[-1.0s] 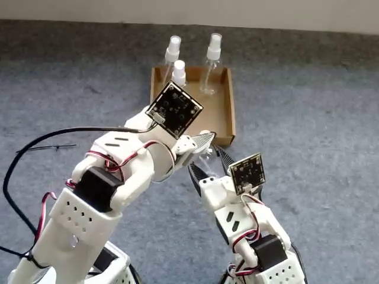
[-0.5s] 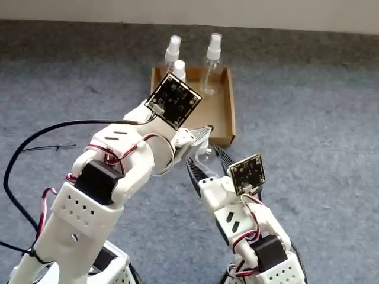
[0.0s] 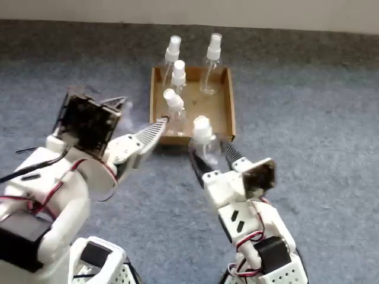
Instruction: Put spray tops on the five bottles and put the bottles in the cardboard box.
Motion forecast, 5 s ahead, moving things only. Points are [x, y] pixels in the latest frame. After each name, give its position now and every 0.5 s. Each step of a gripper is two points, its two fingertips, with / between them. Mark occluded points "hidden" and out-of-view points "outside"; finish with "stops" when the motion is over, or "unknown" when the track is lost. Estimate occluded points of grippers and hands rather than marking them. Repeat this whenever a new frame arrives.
clear spray bottle with white top: [207, 146] [243, 87] [227, 84] [217, 90] [215, 95] [216, 98] [220, 101] stops
left gripper: [168, 119]/[127, 99] [133, 137]/[96, 134] [128, 144]/[95, 142] [131, 146]/[98, 144] [137, 150]/[104, 147] [137, 150]/[104, 147] [138, 151]/[105, 147] [143, 155]/[111, 150] [143, 155]/[111, 150] [143, 155]/[111, 150] [123, 152]/[111, 150]
right gripper: [192, 144]/[223, 139] [225, 80]/[259, 78] [212, 81]/[240, 80] [203, 88]/[229, 87] [202, 90]/[228, 90] [203, 92]/[229, 91] [207, 91]/[235, 89] [205, 88]/[233, 86] [207, 69]/[237, 67] [213, 34]/[250, 32] [223, 106]/[233, 105]

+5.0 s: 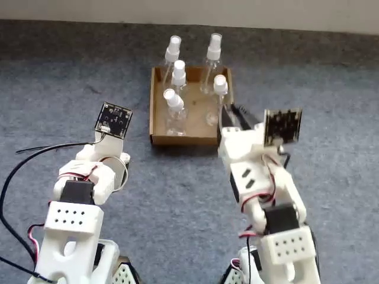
left gripper: [123, 152]/[111, 150] [89, 175]/[82, 175] [91, 186]/[84, 186] [93, 193]/[86, 192] [94, 197]/[88, 196] [96, 201]/[89, 201] stops
right gripper: [223, 106]/[233, 105] [230, 154]/[238, 153] [241, 173]/[248, 173] [245, 185]/[252, 185] [244, 193]/[251, 192] [244, 200]/[250, 199] stops

